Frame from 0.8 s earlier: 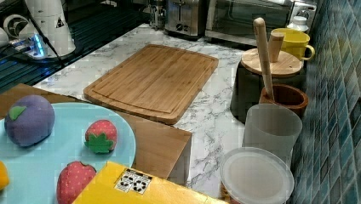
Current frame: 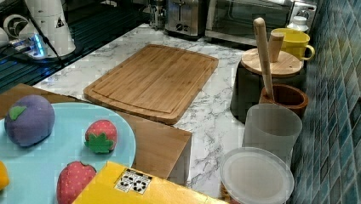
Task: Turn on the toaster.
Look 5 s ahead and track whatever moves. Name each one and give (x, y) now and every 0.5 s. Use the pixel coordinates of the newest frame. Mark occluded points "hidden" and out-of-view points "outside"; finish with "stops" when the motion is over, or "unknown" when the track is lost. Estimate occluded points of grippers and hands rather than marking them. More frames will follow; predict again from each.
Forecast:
black toaster lever: (178, 3) (178, 3) (178, 3) (178, 3) (178, 3) (178, 3) (178, 3) (178, 3) (178, 3) (178, 8) (178, 12)

